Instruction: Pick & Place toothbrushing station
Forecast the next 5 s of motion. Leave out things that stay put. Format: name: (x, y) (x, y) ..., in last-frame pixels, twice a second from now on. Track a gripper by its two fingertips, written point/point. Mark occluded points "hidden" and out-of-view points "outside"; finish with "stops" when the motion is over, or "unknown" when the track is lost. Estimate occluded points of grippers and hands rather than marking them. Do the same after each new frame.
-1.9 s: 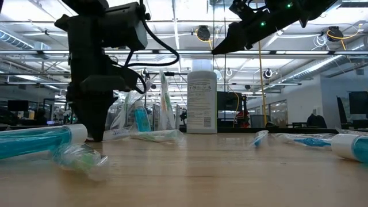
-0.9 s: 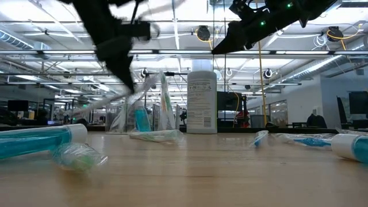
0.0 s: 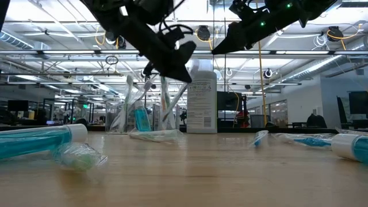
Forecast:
wrapped purple toothbrush: (179, 93) (173, 101) (169, 94) (174, 100) stops
robot's left gripper: (189, 80)/(190, 80) (177, 93)/(178, 93) (170, 89)/(171, 89) (147, 76)/(151, 75) (92, 79)/(96, 74) (73, 76)/(73, 69) (9, 72)/(3, 60) outside outside outside (41, 109)/(41, 109)
robot's right gripper: (215, 52)/(217, 52) (215, 52)/(217, 52) (215, 53)/(218, 52) (215, 54)/(218, 54) (217, 57)/(220, 56) (217, 57)/(220, 57) (221, 63)/(224, 63) (214, 52)/(218, 52) (210, 40)/(214, 40) (212, 44)/(215, 45) (214, 52)/(218, 52)

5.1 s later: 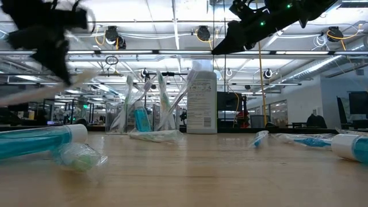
wrapped orange toothbrush: (45, 91) (91, 81) (128, 77) (126, 92) (123, 99) (125, 101) (127, 101) stops
robot's left gripper: (71, 87)/(71, 87) (112, 31)/(113, 31) (139, 59)/(139, 59) (137, 71)/(137, 71) (130, 84)/(134, 83) (131, 96)/(138, 94) (129, 73)/(134, 69) (146, 41)/(146, 32) (165, 30)/(165, 18) (137, 60)/(141, 47) (77, 125)/(84, 115)
robot's right gripper: (214, 52)/(218, 52) (214, 52)/(217, 51) (217, 56)/(220, 55) (220, 63)/(223, 62) (222, 68)/(225, 68) (219, 67)/(221, 69) (220, 69)/(222, 70) (217, 64)/(219, 65) (208, 35)/(210, 36) (208, 32)/(210, 32) (210, 43)/(211, 43)

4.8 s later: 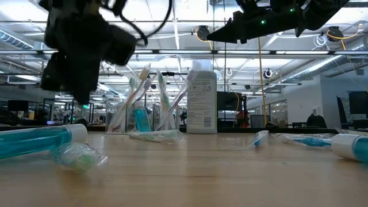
small blue mouthwash bottle: (38, 141) (21, 145) (23, 146) (25, 146) (27, 145) (34, 140) (54, 133) (96, 105) (151, 51) (156, 69) (145, 95)
wrapped green toothbrush: (77, 157) (87, 148) (89, 149) (91, 150) (99, 150) (122, 148) (117, 149) (120, 147) stops
robot's left gripper: (93, 99)/(99, 87) (58, 147)/(65, 141) (61, 93)/(73, 83) (39, 117)/(57, 113) (52, 145)/(70, 140) (67, 146)/(72, 142) (94, 143)/(95, 139) (133, 108)/(135, 103) (165, 45)/(168, 43) (170, 58)/(174, 55) (143, 84)/(149, 84)
robot's right gripper: (209, 38)/(210, 39) (211, 50)/(213, 51) (211, 49)/(213, 50) (211, 48)/(212, 50) (211, 49)/(213, 50) (211, 46)/(212, 47) (212, 48)/(213, 50) (212, 49)/(213, 50) (212, 48)/(213, 50) (214, 55)/(215, 56) (216, 59)/(216, 60)

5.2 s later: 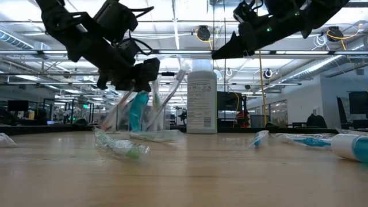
small blue mouthwash bottle: (139, 106) (140, 109) (141, 113) (142, 117) stops
wrapped blue toothbrush: (260, 139) (260, 139) (260, 139) (260, 139) (260, 139) (260, 139) (260, 139) (260, 139) (260, 139) (234, 113) (208, 87)
robot's left gripper: (144, 90)/(151, 89) (149, 95)/(155, 94) (148, 103)/(155, 102) (152, 85)/(160, 83) (151, 57)/(158, 53) (144, 54)/(151, 52) stops
robot's right gripper: (214, 55)/(215, 56) (213, 53)/(214, 53) (213, 52)/(214, 53) (213, 52)/(214, 53) (213, 52)/(214, 53) (218, 63)/(218, 63) (245, 94)/(249, 97) (266, 122)/(270, 126) (264, 127)/(268, 131) (248, 135)/(249, 136) (221, 79)/(221, 79)

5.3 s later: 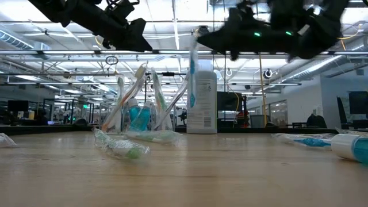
wrapped blue toothbrush: (193, 71) (156, 77) (156, 84) (157, 90) (158, 97) (158, 99) (163, 98) stops
wrapped red-orange toothbrush: (3, 141) (3, 141) (3, 141) (3, 141) (3, 141) (3, 141) (3, 141) (3, 141) (3, 141) (3, 141) (44, 108)
small blue mouthwash bottle: (136, 116) (136, 116) (136, 116) (136, 116) (136, 116) (136, 116) (142, 116) stops
robot's left gripper: (144, 50)/(151, 49) (144, 50)/(151, 49) (142, 56)/(149, 56) (141, 59)/(148, 59) (141, 60)/(147, 60) (140, 61)/(147, 61) (140, 64)/(147, 63) (138, 53)/(141, 48) (32, 104)/(37, 92) outside outside
robot's right gripper: (197, 41)/(197, 41) (162, 46)/(162, 46) (166, 52)/(166, 52) (167, 47)/(167, 47) (165, 73)/(165, 73) (166, 76)/(168, 75) (171, 71)/(175, 69) (198, 65)/(200, 66) (218, 93)/(217, 90) (215, 82)/(213, 78) (214, 81)/(212, 77)

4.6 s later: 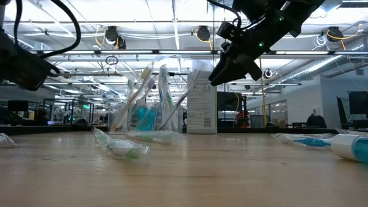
wrapped red-orange toothbrush: (3, 141) (54, 100) (104, 59) (127, 75) (124, 101) (121, 103) stops
robot's left gripper: outside (15, 121)/(16, 121) (120, 32)/(121, 31) (138, 53)/(139, 53) (130, 92)/(132, 92) (131, 93)/(136, 92) (126, 69)/(133, 64) (138, 70)/(139, 64) (144, 81)/(145, 81) (134, 70)/(135, 69) (127, 36)/(128, 35)
robot's right gripper: (214, 81)/(212, 77) (214, 81)/(212, 77) (213, 80)/(211, 76) (217, 86)/(215, 82) (223, 94)/(220, 90) (220, 91)/(217, 86) (220, 91)/(217, 86) (219, 90)/(217, 86) (217, 87)/(214, 83) stops

